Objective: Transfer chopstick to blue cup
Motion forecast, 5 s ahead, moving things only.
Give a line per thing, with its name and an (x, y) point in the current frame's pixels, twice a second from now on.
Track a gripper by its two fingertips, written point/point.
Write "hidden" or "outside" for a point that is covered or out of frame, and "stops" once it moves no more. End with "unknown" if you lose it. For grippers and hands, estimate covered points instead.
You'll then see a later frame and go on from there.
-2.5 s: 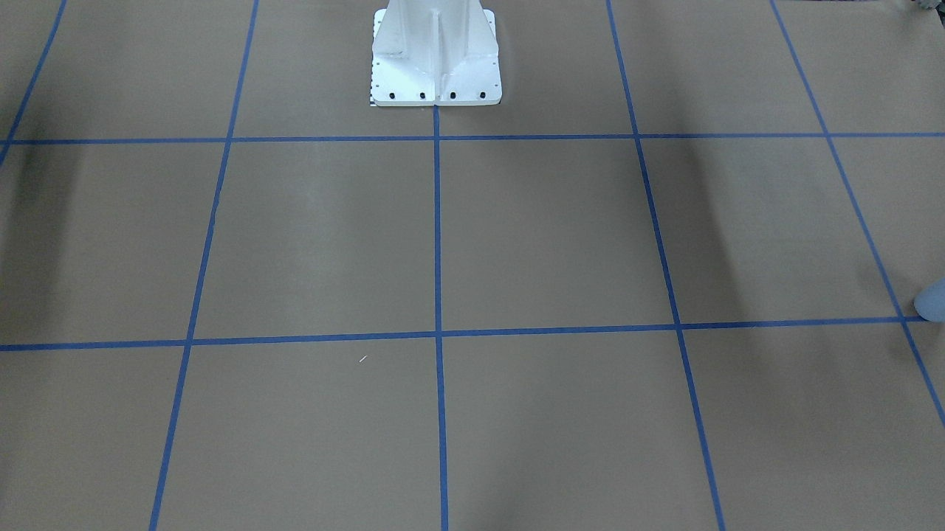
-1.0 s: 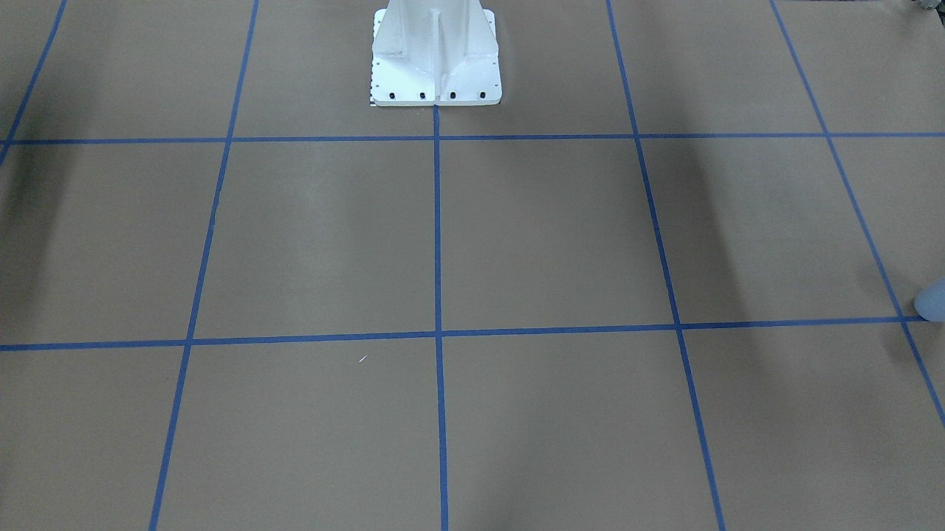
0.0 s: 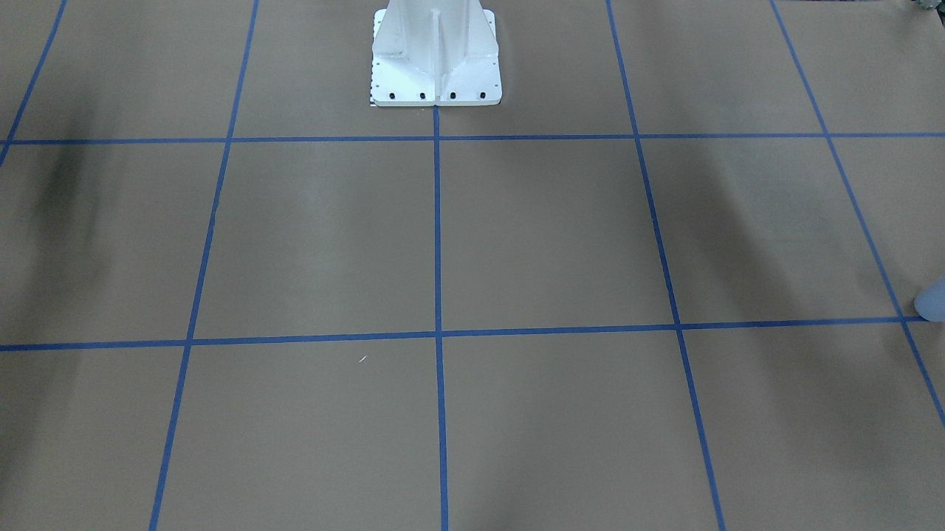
blue cup: (938, 299) (938, 299) (938, 299) (935, 297) (932, 293) (929, 290) (864, 278) (721, 261) (552, 243) (454, 228) (434, 220)
right gripper: outside outside outside outside outside outside (871, 265)/(881, 270) (748, 252)/(757, 255) (576, 233)/(584, 235) (475, 218)/(482, 219) (452, 210)/(467, 210)

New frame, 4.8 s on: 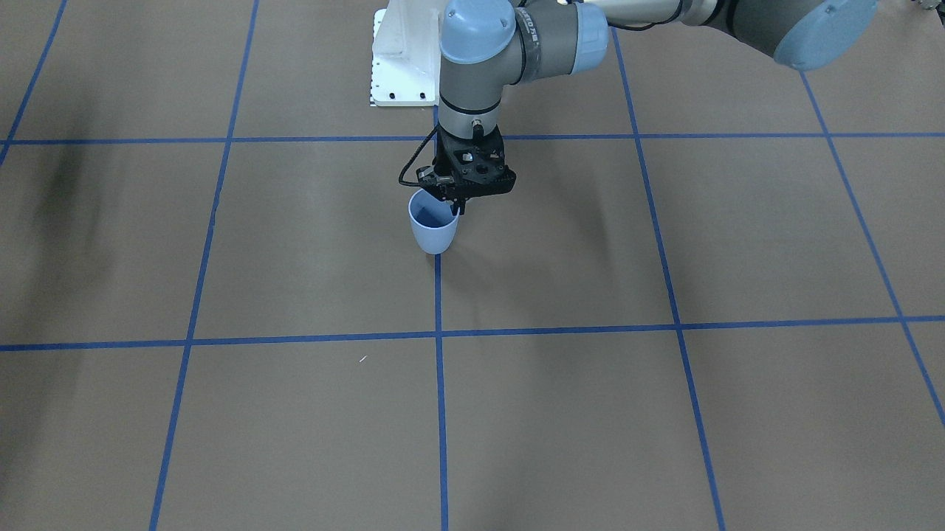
right gripper: (453, 212)/(461, 212) (451, 208)/(476, 206) (449, 203)/(491, 201) (500, 205)/(550, 203) (698, 227)/(729, 227) (896, 249)/(909, 252) outside outside outside outside outside

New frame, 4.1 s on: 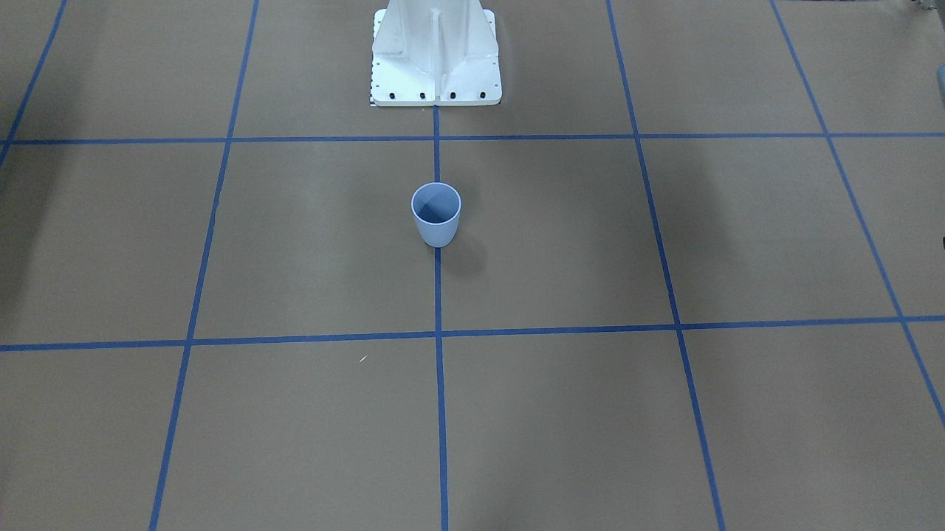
pink chopstick: hidden hidden hidden hidden hidden hidden (167, 264) (294, 229) (381, 207) (394, 209) (407, 211)
left gripper: outside outside outside outside outside outside (102, 291)/(114, 287) (245, 246)/(257, 244) (341, 214)/(358, 215) (347, 206)/(382, 211) (354, 197)/(405, 206)

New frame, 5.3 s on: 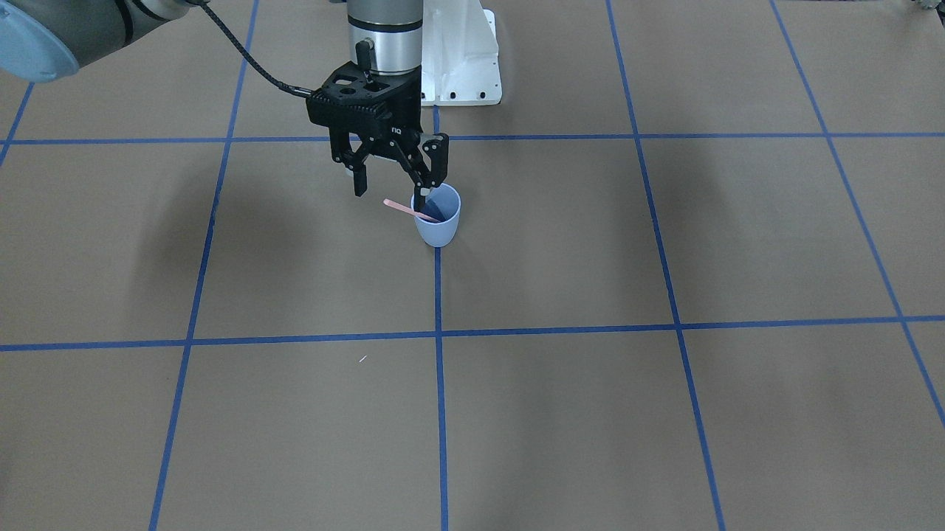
left gripper: (359, 192)/(421, 204) (204, 239)/(286, 246) (105, 270)/(199, 273) outside outside outside outside outside outside outside outside

